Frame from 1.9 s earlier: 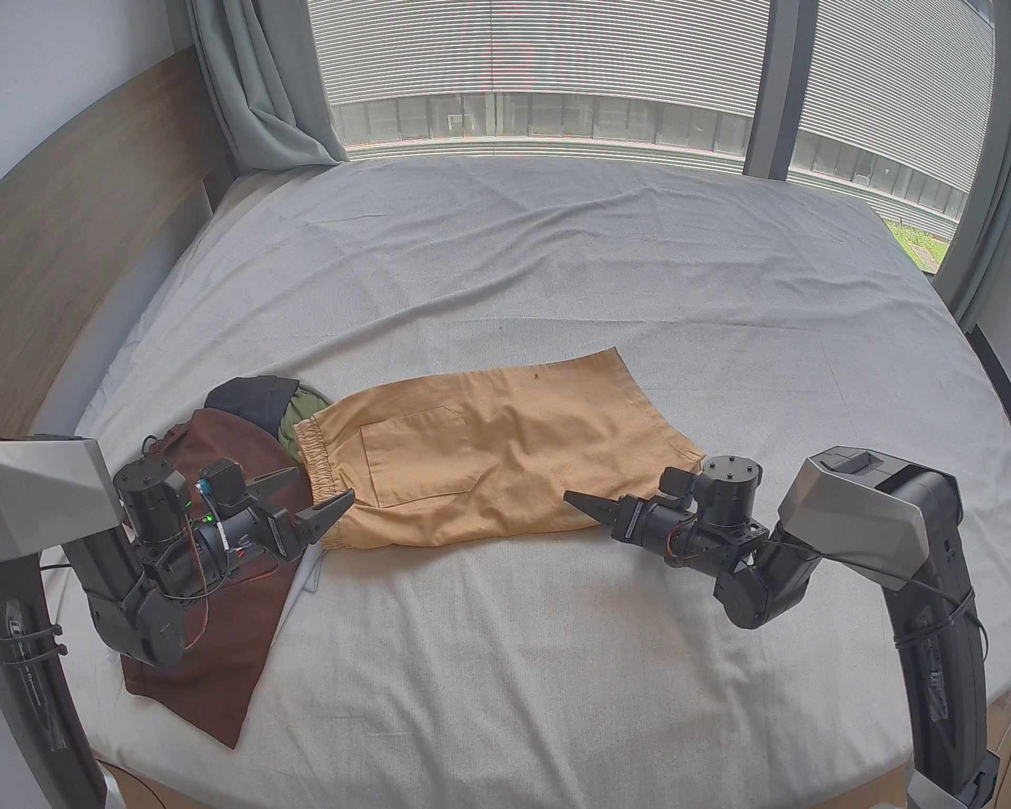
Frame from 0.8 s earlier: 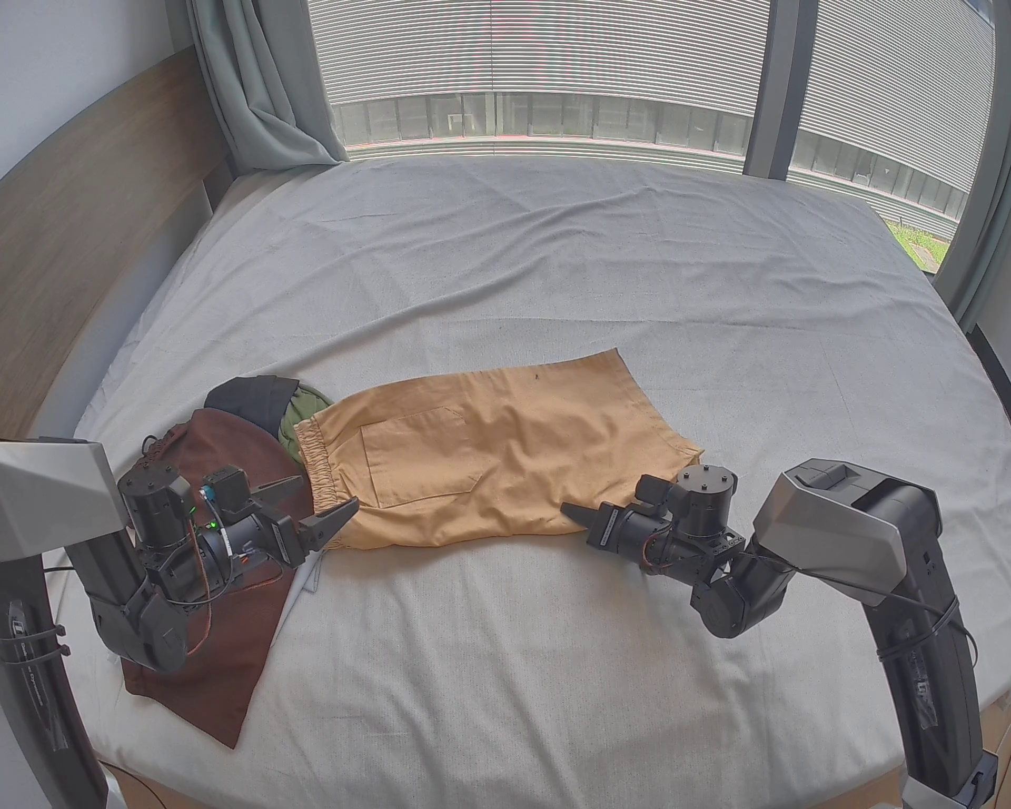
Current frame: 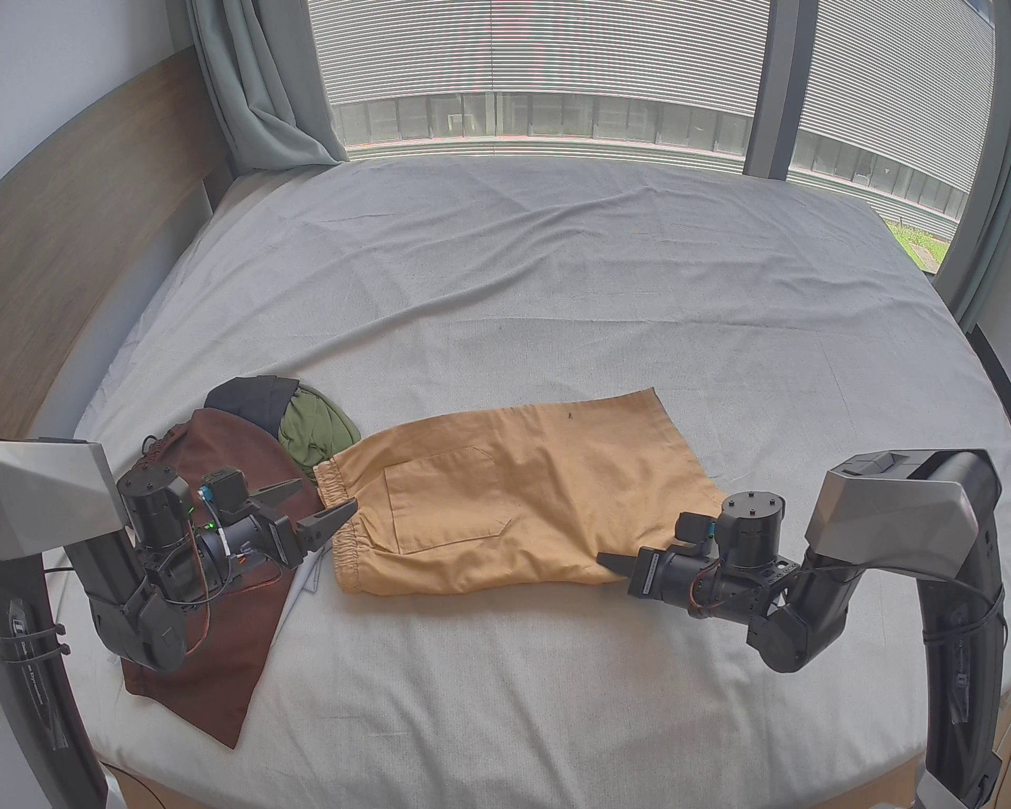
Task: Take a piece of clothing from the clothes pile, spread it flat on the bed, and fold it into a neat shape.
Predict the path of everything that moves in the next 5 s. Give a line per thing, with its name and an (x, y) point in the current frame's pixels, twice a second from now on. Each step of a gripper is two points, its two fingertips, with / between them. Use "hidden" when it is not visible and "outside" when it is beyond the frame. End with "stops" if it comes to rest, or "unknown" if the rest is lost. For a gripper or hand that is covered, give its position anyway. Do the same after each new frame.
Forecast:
tan shorts: (531, 498) (554, 532) stops
robot's left gripper: (303, 485)/(355, 505) (300, 473)/(350, 492) (303, 475)/(351, 491) (311, 483)/(356, 501) (315, 488)/(359, 509) (319, 494)/(363, 516) (320, 503)/(363, 524) (328, 536)/(370, 555) (345, 575)/(388, 591) (354, 587)/(397, 592) (371, 595)/(414, 586)
robot's right gripper: (600, 554)/(603, 555) (637, 587)/(640, 587) (608, 617)/(657, 614) (589, 660)/(640, 647) (593, 583)/(639, 574) (649, 499)/(686, 497) (658, 489)/(694, 489) (655, 494)/(692, 493) (651, 502)/(688, 501) (648, 509)/(685, 508) (643, 519)/(682, 517)

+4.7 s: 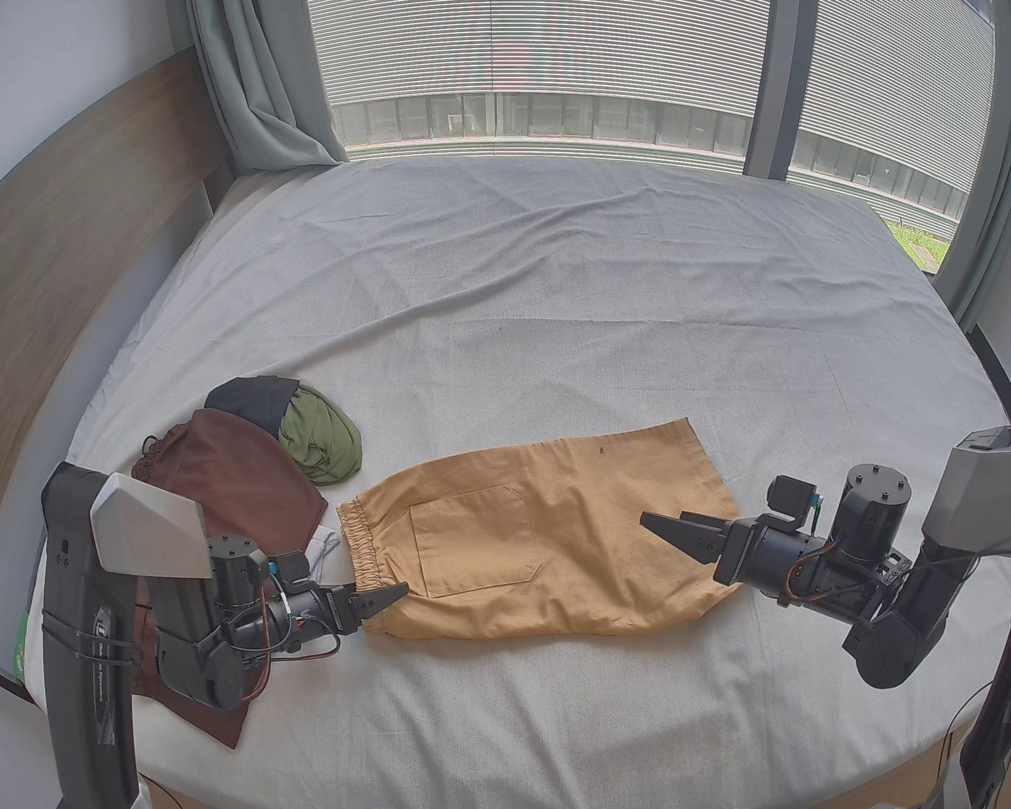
tan shorts: (554, 537) (554, 537) (554, 537) (554, 536) (551, 534) (539, 535) (522, 539) (505, 543) (471, 550) (474, 553) (488, 550)
robot's left gripper: (364, 591)/(407, 592) (377, 593)/(419, 579) (382, 585)/(420, 572) (395, 575)/(400, 573) (392, 566)/(397, 564) (376, 554)/(382, 552) (363, 544)/(368, 542) (341, 548)/(345, 546) (294, 552)/(298, 551) (305, 551)/(309, 551) (342, 530)/(346, 530)
robot's right gripper: (645, 514)/(683, 513) (643, 520)/(681, 519) (643, 521)/(682, 520) (643, 522)/(681, 520) (644, 531)/(680, 526) (644, 539)/(683, 529) (643, 548)/(682, 539) (640, 557)/(679, 547) stops

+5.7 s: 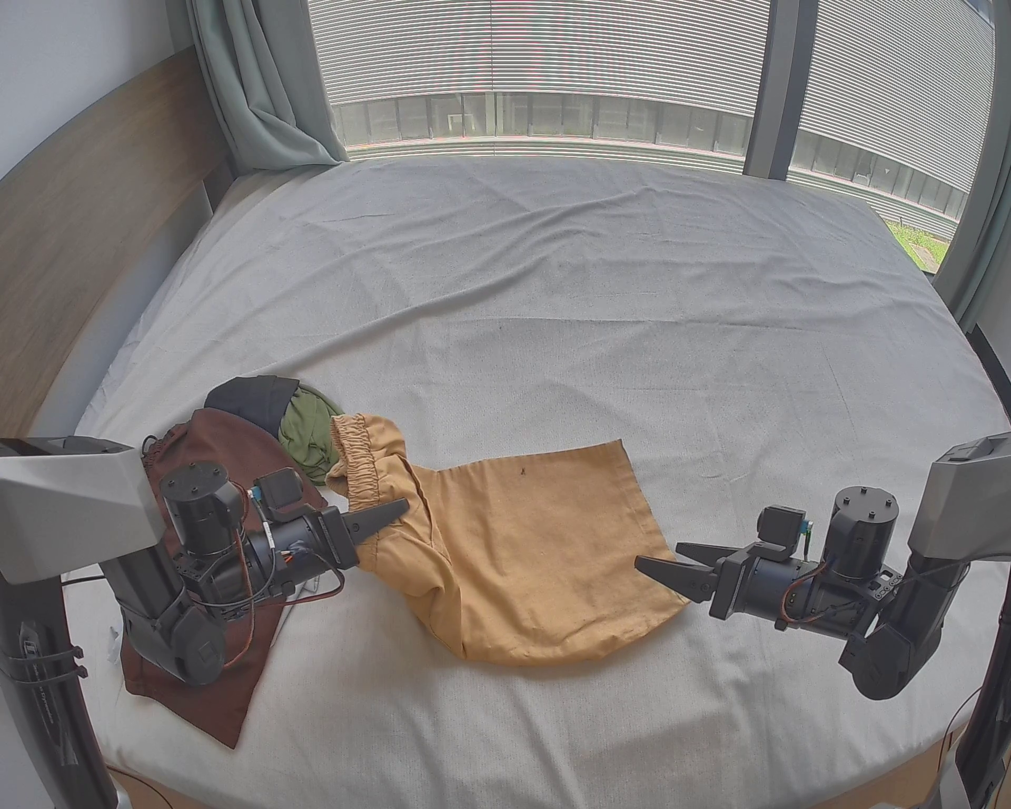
tan shorts: (506, 544) (520, 540) (534, 540) (544, 541) (554, 544) (562, 550) (567, 555) stops
robot's left gripper: (402, 507)/(407, 507) (430, 499)/(435, 499) (472, 499)/(478, 498) (507, 502)/(512, 501) (548, 512)/(553, 510) (572, 534)/(577, 532) (555, 527)/(597, 512) (535, 519)/(576, 503) (455, 489)/(496, 472) (393, 485)/(432, 468) (367, 486)/(406, 477)
robot's right gripper: (639, 558)/(679, 544) (640, 555)/(680, 542) (643, 548)/(683, 535) (653, 533)/(694, 520) (664, 517)/(704, 506) (668, 511)/(708, 502) (668, 511)/(708, 501) (657, 527)/(698, 515) (633, 565)/(675, 552) (618, 597)/(661, 583) (617, 611)/(660, 599)

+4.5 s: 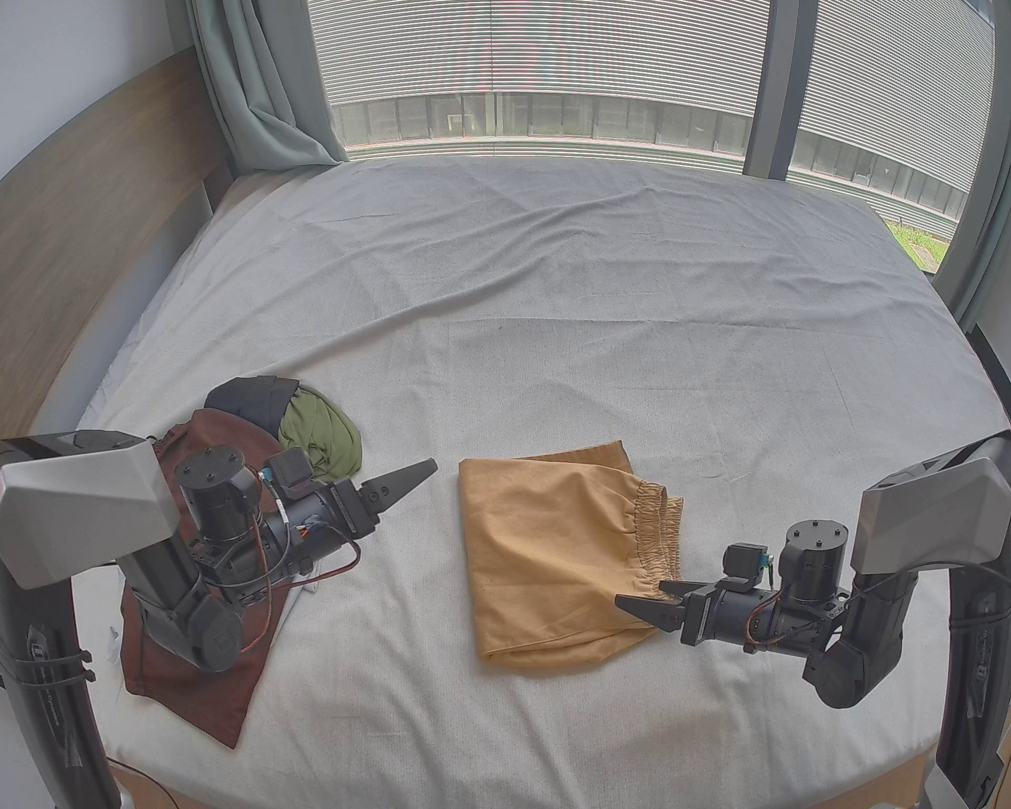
robot's left gripper: (393, 485)/(432, 468) (367, 486)/(406, 477) (355, 499)/(398, 505) (359, 523)/(392, 585) (354, 524)/(386, 587) (356, 526)/(388, 589) (355, 528)/(387, 589) (358, 530)/(390, 592) stops
robot's right gripper: (618, 597)/(661, 583) (617, 611)/(660, 599) (619, 601)/(662, 588) (637, 573)/(679, 561) (649, 579)/(692, 572) (638, 596)/(681, 589) (609, 604)/(651, 600) (617, 590)/(645, 589) (626, 591)/(633, 590) (622, 582)/(629, 581) (618, 556)/(626, 555)

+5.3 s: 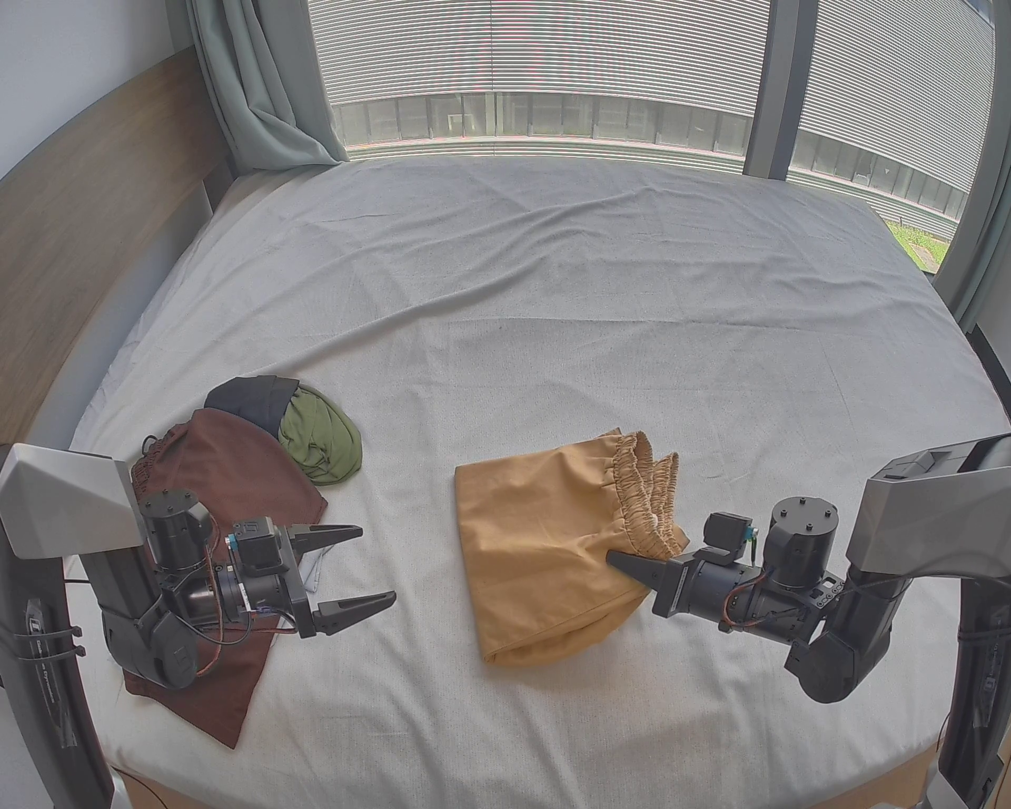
tan shorts: (562, 539) (560, 530) (558, 494) (558, 443) (554, 403) (547, 376) (551, 392) (558, 337) (562, 387) (569, 430) (574, 434)
robot's right gripper: (610, 552)/(618, 550) (604, 528)/(612, 527) (597, 463)/(604, 463) (592, 391)/(598, 392) (588, 340)/(594, 342) (578, 325)/(583, 327) (583, 341)/(587, 343) (586, 287)/(591, 289) (593, 340)/(598, 342) (608, 426)/(613, 427) (612, 441)/(616, 442)

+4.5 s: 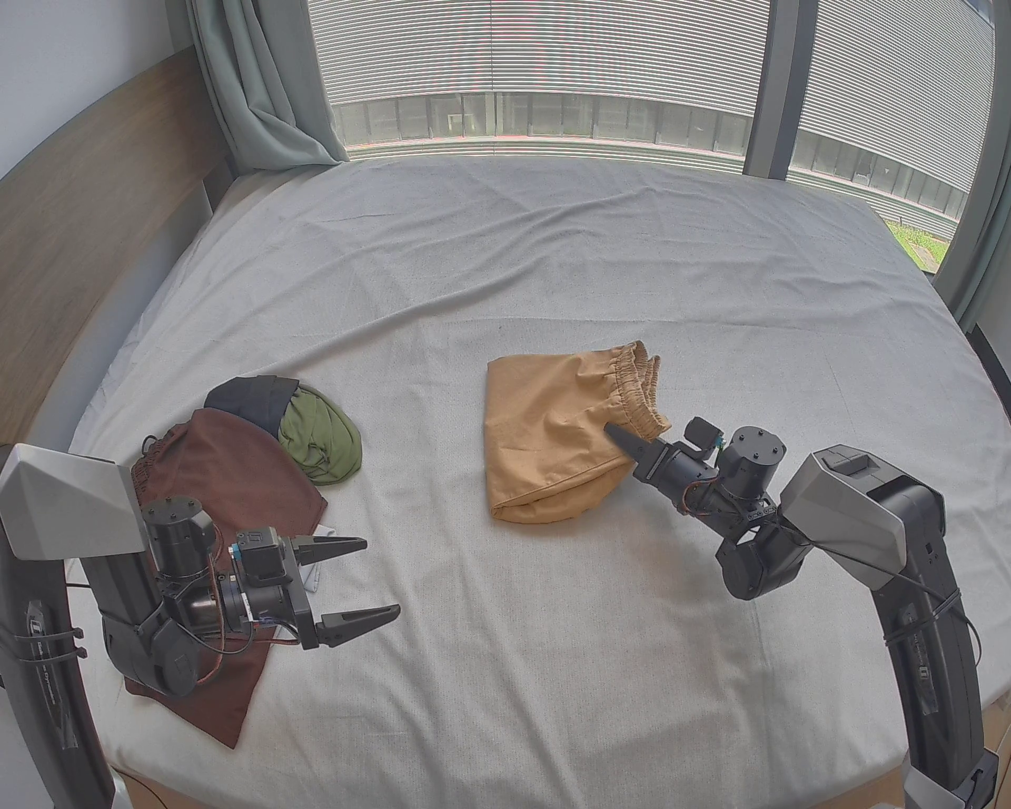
robot's right gripper: (608, 426)/(613, 427) (612, 441)/(616, 442) (603, 453)/(634, 463) (595, 517)/(633, 519) (573, 477)/(610, 479) (586, 371)/(615, 384) (605, 353)/(632, 371) (596, 387)/(624, 403) (594, 423)/(623, 435) (597, 426)/(627, 435) (612, 398)/(644, 407)

